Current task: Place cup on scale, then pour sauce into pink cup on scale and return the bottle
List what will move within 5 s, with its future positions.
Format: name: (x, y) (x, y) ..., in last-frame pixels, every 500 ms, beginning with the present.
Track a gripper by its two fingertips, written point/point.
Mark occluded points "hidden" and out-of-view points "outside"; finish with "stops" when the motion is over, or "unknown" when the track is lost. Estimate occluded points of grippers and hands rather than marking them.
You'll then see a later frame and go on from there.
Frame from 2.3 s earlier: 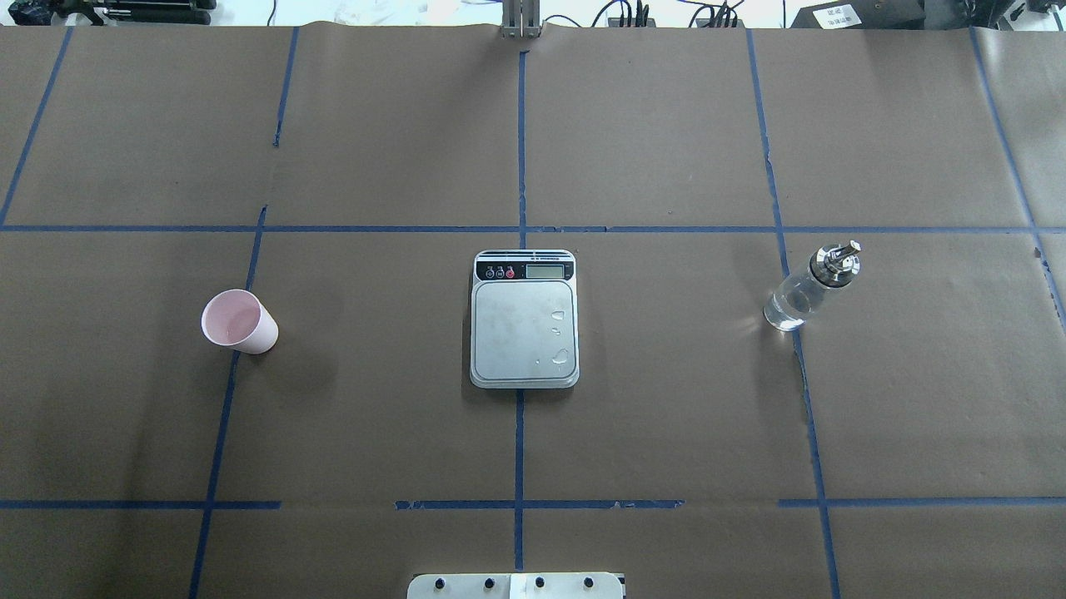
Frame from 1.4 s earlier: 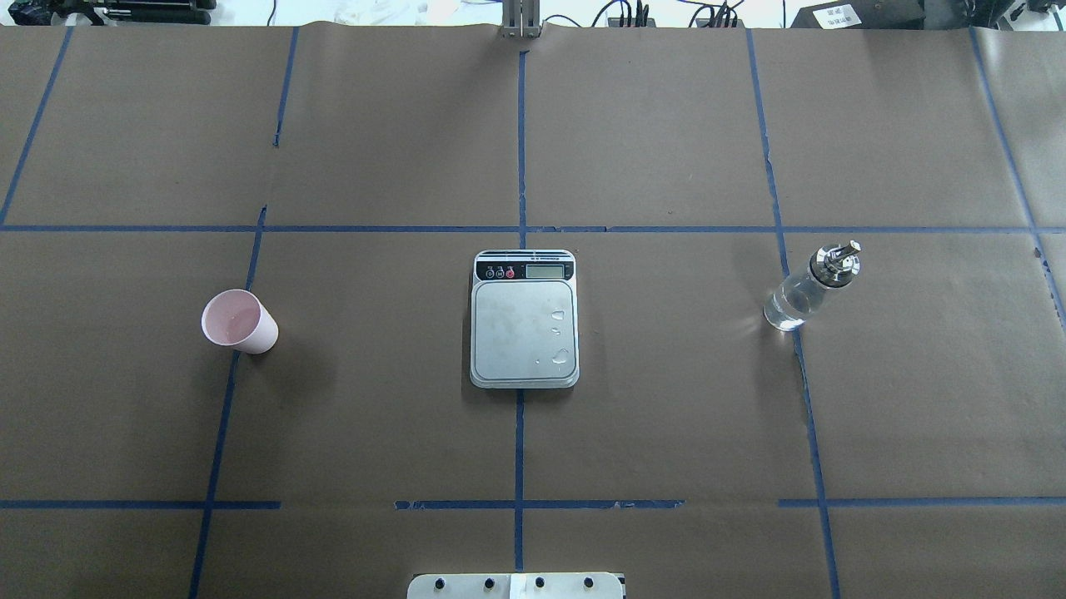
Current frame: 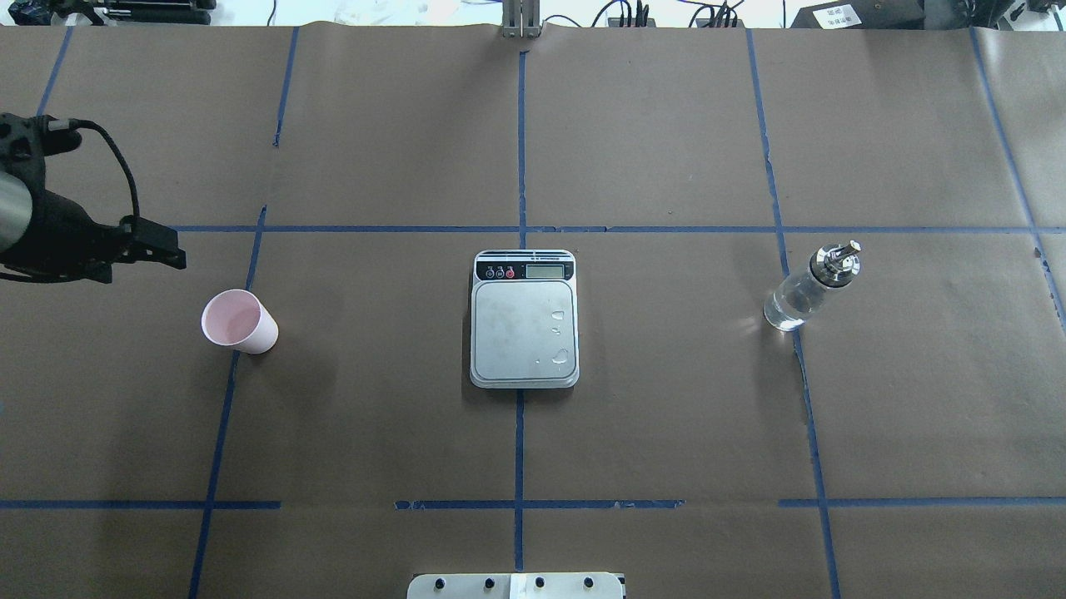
pink cup: (240, 321) (240, 321) (240, 321) (240, 321) (241, 321) (287, 295) (349, 277) (435, 284) (475, 287) (515, 291) (534, 295)
robot's left gripper: (104, 268)/(173, 257) (153, 303)/(218, 291) (167, 319)/(230, 310) (178, 328)/(235, 320) (210, 328)/(222, 326) (231, 317)/(233, 317) (315, 279)/(317, 278) (412, 296)/(414, 295) (487, 297)/(490, 296) (509, 300)/(510, 299) (505, 305)/(507, 304)
robot's right gripper: outside outside outside outside outside outside (1043, 174)/outside (969, 209)/(1043, 216) (881, 268)/(960, 276) (858, 292)/(938, 299) (856, 307)/(935, 313)

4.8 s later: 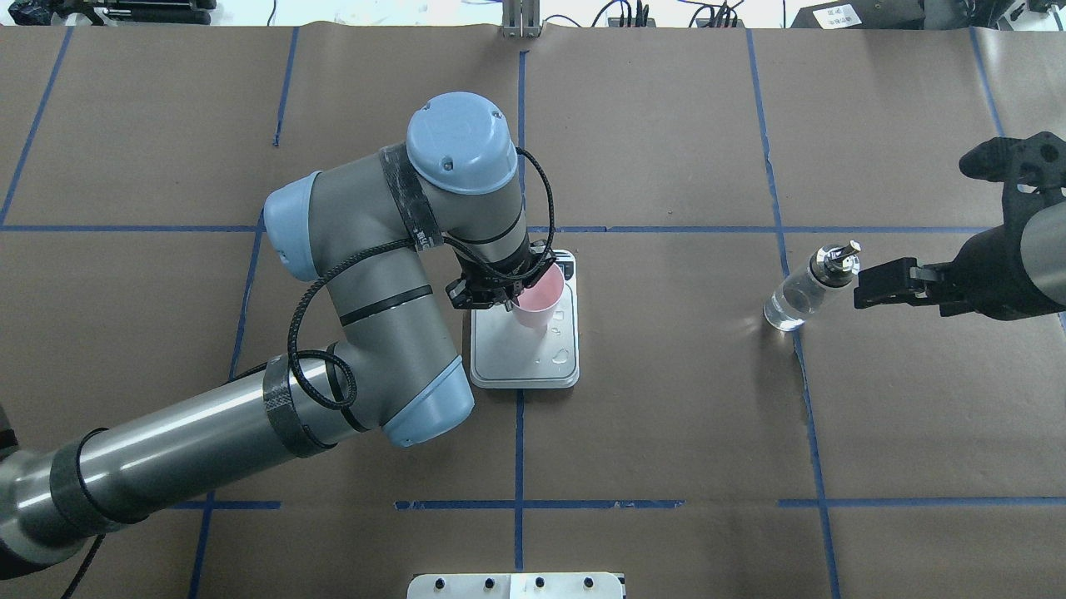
robot's left gripper: (507, 303)/(509, 302) (500, 309)/(502, 308) (478, 317)/(512, 303) (445, 315)/(511, 289) (363, 294)/(438, 274) (255, 282)/(333, 272) (202, 281)/(281, 276) (153, 270)/(234, 270) (92, 255)/(175, 263) (71, 247)/(154, 257) (68, 246)/(152, 255)
robot's right gripper: (857, 300)/(936, 307) (855, 311)/(934, 317) (847, 319)/(926, 326) (830, 326)/(908, 327) (818, 340)/(894, 335) (807, 324)/(882, 320) (786, 313)/(852, 309) (788, 311)/(853, 304) (779, 312)/(843, 305) stops

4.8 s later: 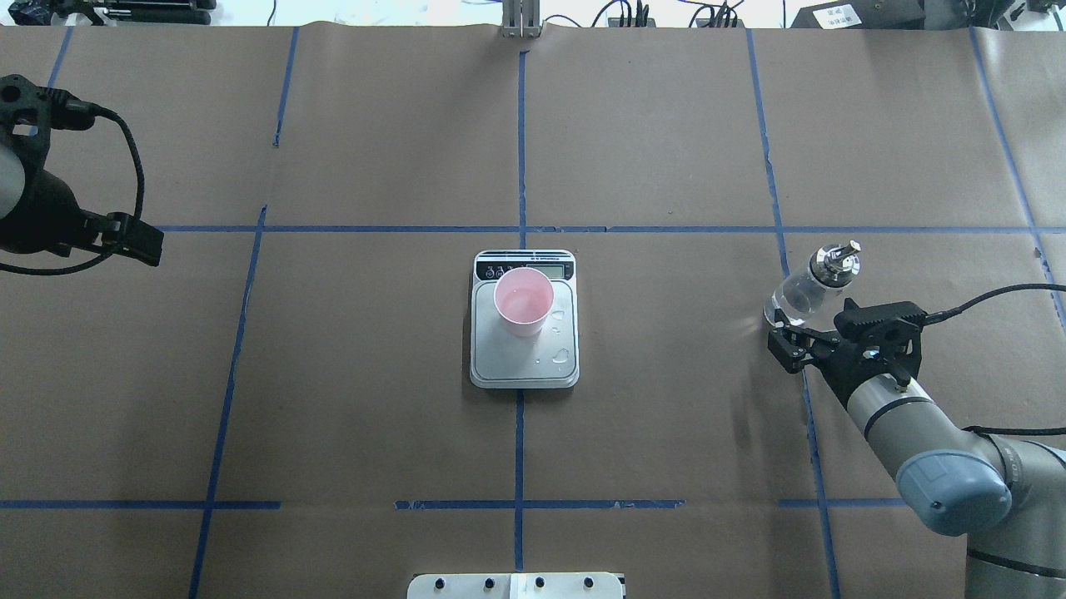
clear glass bottle with metal spout: (810, 288) (810, 288) (810, 288) (803, 283) (794, 254) (783, 224) (760, 205) (741, 198) (715, 200) (692, 210) (688, 216)
robot's left gripper: (69, 247)/(153, 256) (65, 243)/(149, 252) (62, 240)/(146, 249) (61, 240)/(145, 249) (60, 239)/(144, 247) (57, 237)/(142, 245) (30, 221)/(115, 234) outside outside outside outside
robot's right gripper: (778, 312)/(842, 302) (771, 302)/(834, 292) (773, 295)/(836, 285) (767, 283)/(818, 274) (757, 255)/(801, 245) (748, 231)/(797, 216) (726, 214)/(775, 191) (713, 210)/(758, 178) (691, 206)/(734, 172) (680, 219)/(716, 184) (680, 220)/(711, 184)

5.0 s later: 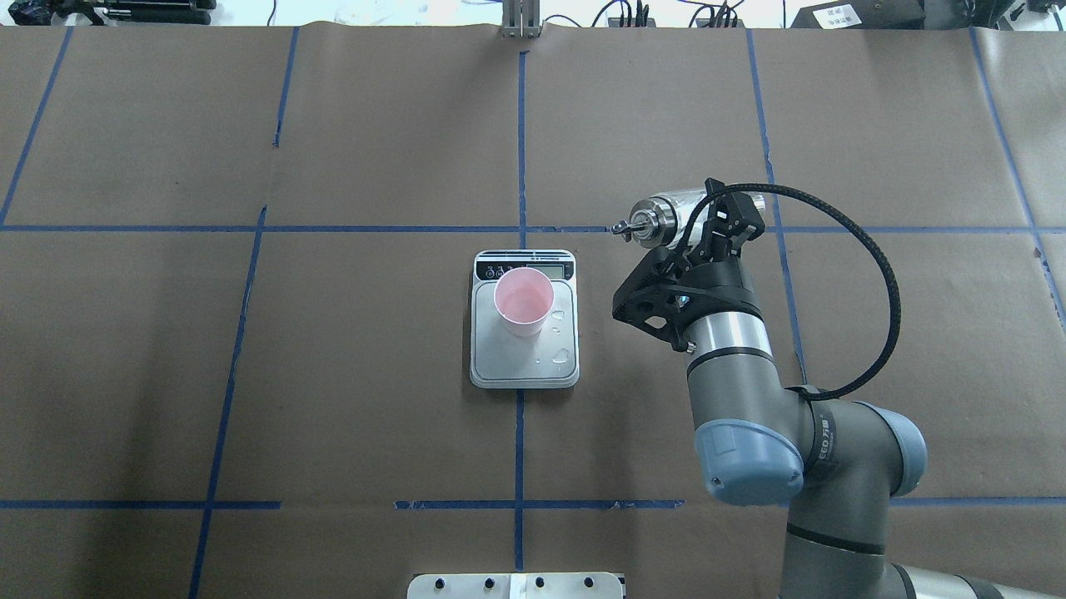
clear glass bottle with metal spout: (688, 216) (677, 220) (663, 232) (658, 235) (654, 235) (647, 230) (643, 230) stops
robot's right gripper: (681, 220)/(711, 184) (664, 220)/(687, 184) (655, 234)/(668, 201) (653, 237)/(659, 206) (653, 234)/(655, 204) (649, 228)/(647, 199) (646, 228)/(643, 199) (643, 227)/(641, 198) (643, 228)/(642, 198) (642, 229)/(642, 199) (636, 234)/(642, 204)

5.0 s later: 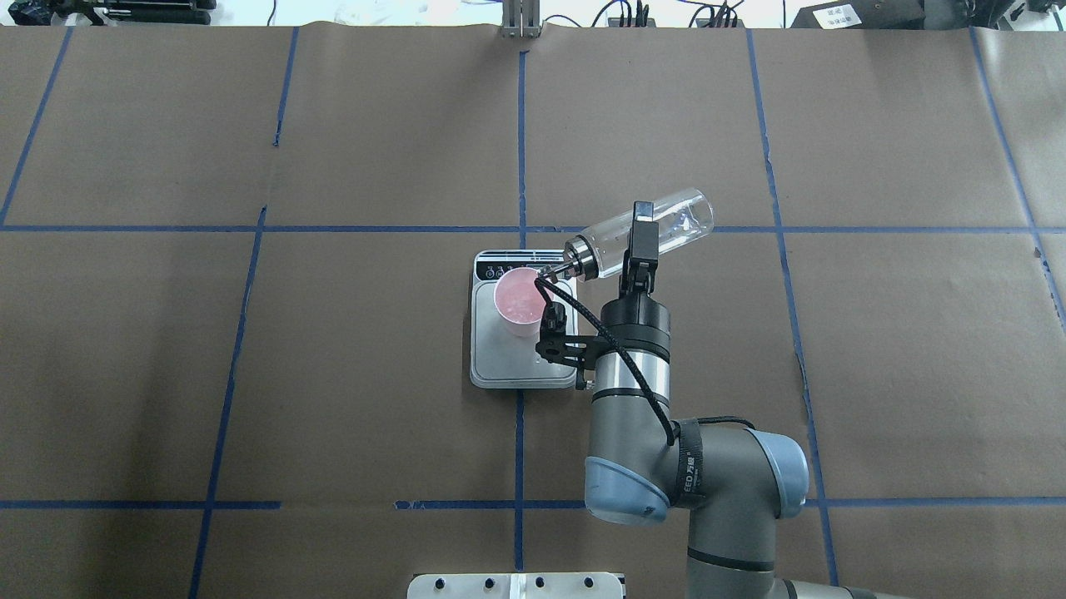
clear glass bottle with metal spout: (636, 235) (625, 238) (626, 232) (670, 218) (721, 217) (767, 232) (795, 245) (802, 251) (800, 255) (801, 261) (798, 267)
robot's right gripper: (635, 235)/(642, 204) (616, 241)/(637, 210) (614, 234)/(650, 209) (647, 208)/(692, 187) (700, 215)/(750, 205) (740, 232)/(788, 233) (776, 239)/(823, 243) (778, 241)/(824, 249) (775, 245)/(821, 252) (778, 251)/(823, 259) (776, 260)/(820, 268)

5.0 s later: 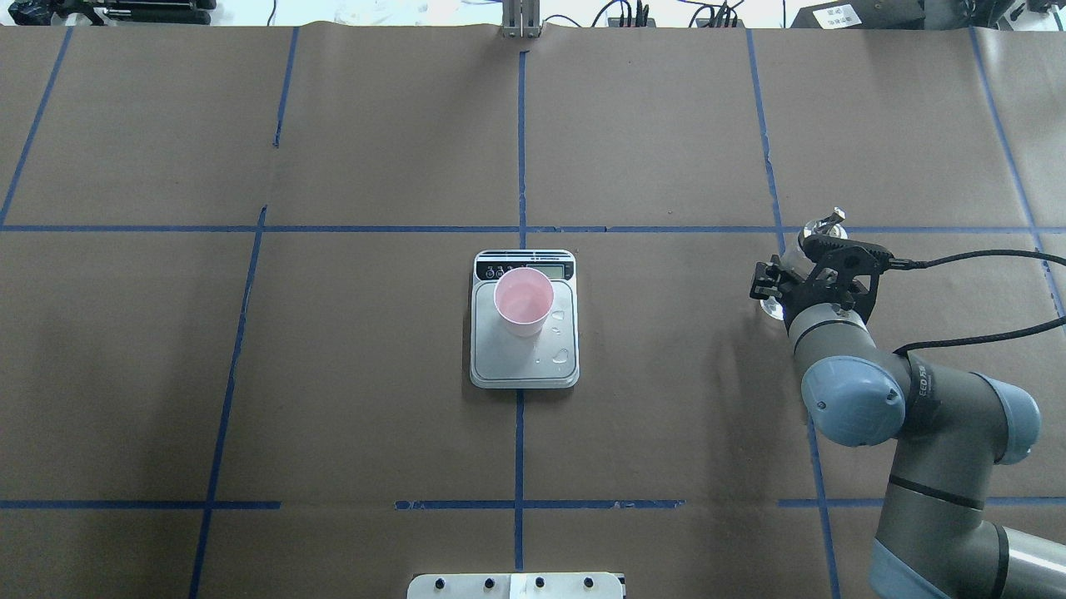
clear glass bottle with metal spout: (798, 268) (799, 268) (805, 270) (806, 270) (809, 279) stops
robot's right gripper: (775, 260)/(820, 268) (777, 262)/(821, 270) (780, 263)/(825, 271) (781, 263)/(827, 271) (784, 265)/(835, 273) (783, 268)/(849, 279) (783, 302)/(849, 314) (810, 340)/(881, 351) (848, 351)/(937, 362) (843, 306)/(941, 311) (895, 212)/(997, 202)

